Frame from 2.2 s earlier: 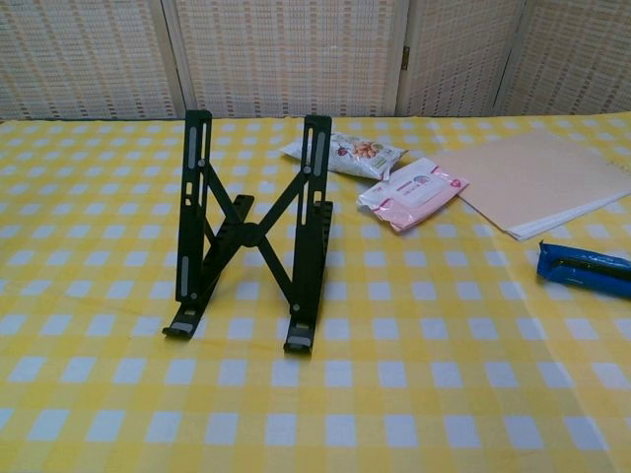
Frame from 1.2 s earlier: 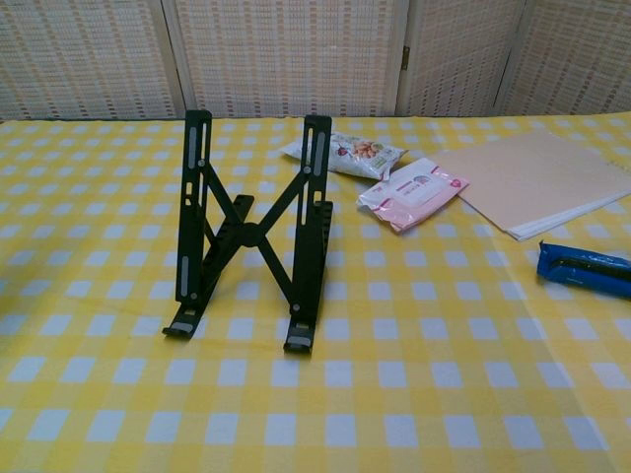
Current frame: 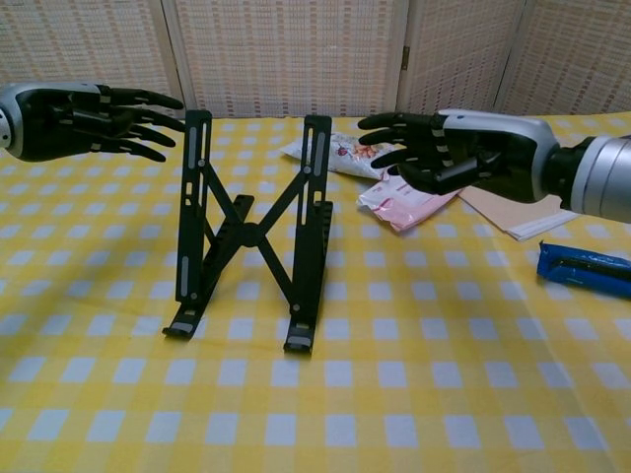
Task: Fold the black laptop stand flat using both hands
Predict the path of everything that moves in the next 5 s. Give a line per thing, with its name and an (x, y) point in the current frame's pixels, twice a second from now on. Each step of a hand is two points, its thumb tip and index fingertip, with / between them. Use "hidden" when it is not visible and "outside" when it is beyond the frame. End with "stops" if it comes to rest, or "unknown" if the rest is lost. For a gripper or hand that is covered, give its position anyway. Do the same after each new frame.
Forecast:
black laptop stand: (251, 234) (250, 234) (244, 235) (236, 244) (231, 251) stops
left robot hand: (131, 114)/(183, 106) (160, 124)/(206, 115) (159, 113)/(207, 105) (110, 110)/(173, 110) (87, 119)/(155, 122) (95, 115)/(161, 117) (104, 109)/(169, 109) (98, 115)/(168, 106) (91, 175)/(155, 165) (130, 242)/(170, 236) (147, 267)/(182, 255)
right robot hand: (398, 168)/(358, 124) (367, 163)/(330, 125) (360, 166)/(314, 119) (377, 184)/(308, 127) (378, 204)/(308, 145) (342, 228)/(299, 171) (338, 269)/(301, 219) (350, 249)/(299, 200) (382, 169)/(315, 118) (393, 148)/(332, 100) (396, 157)/(337, 109)

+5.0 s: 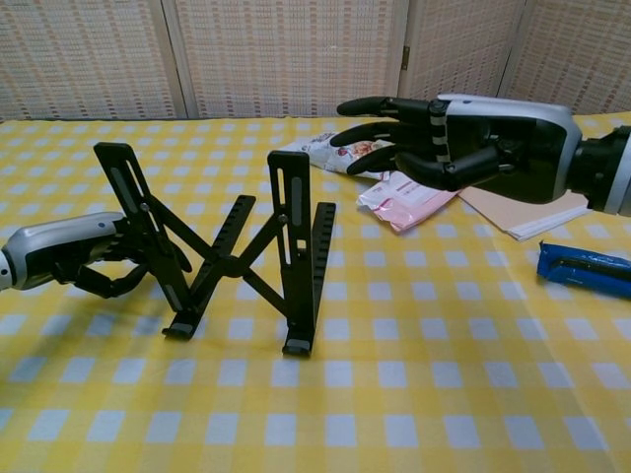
black laptop stand: (231, 253) (227, 258) (224, 263) (225, 265) (228, 266) (226, 266) (226, 266) (230, 268) (247, 275) stops
left robot hand: (147, 267)/(182, 255) (148, 292)/(176, 263) (146, 302)/(174, 270) (149, 307)/(176, 273) (153, 308)/(178, 275) (147, 302)/(174, 268) (125, 262)/(162, 226) (85, 208)/(127, 169) (67, 189)/(107, 148) (90, 201)/(131, 151) (147, 227)/(190, 163)
right robot hand: (396, 157)/(337, 109) (399, 157)/(337, 108) (409, 155)/(346, 105) (414, 162)/(350, 110) (414, 173)/(349, 121) (389, 239)/(335, 210) (336, 256)/(299, 207) (295, 245)/(275, 144) (309, 180)/(303, 81) (363, 218)/(297, 108) (365, 272)/(286, 175)

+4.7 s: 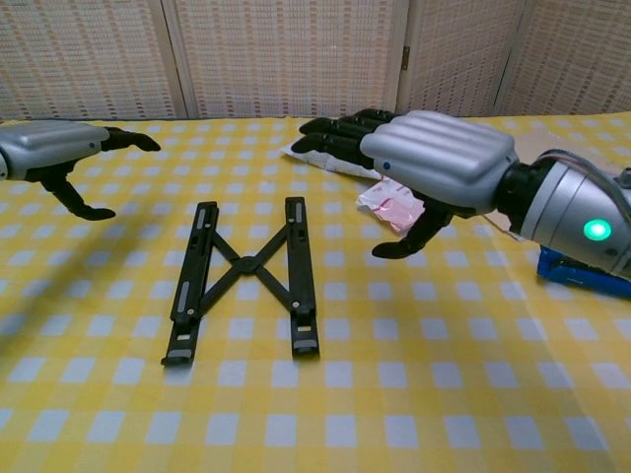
black laptop stand: (247, 276) (247, 276) (247, 276) (247, 276) (247, 275) (242, 277) (229, 283) (225, 289) stops
left robot hand: (115, 214)/(161, 149) (168, 236)/(209, 172) (181, 247)/(220, 183) (184, 252)/(222, 189) (189, 255)/(227, 193) (196, 260)/(233, 197) (194, 254)/(227, 188) (147, 203)/(171, 131) (117, 185)/(138, 110) (106, 192)/(126, 118) (101, 200)/(120, 127)
right robot hand: (373, 252)/(292, 149) (360, 286)/(283, 193) (337, 300)/(265, 212) (326, 300)/(256, 216) (313, 298)/(244, 214) (290, 297)/(222, 209) (266, 303)/(189, 218) (279, 323)/(177, 265) (273, 324)/(162, 284) (263, 324)/(155, 291) (251, 320)/(190, 304)

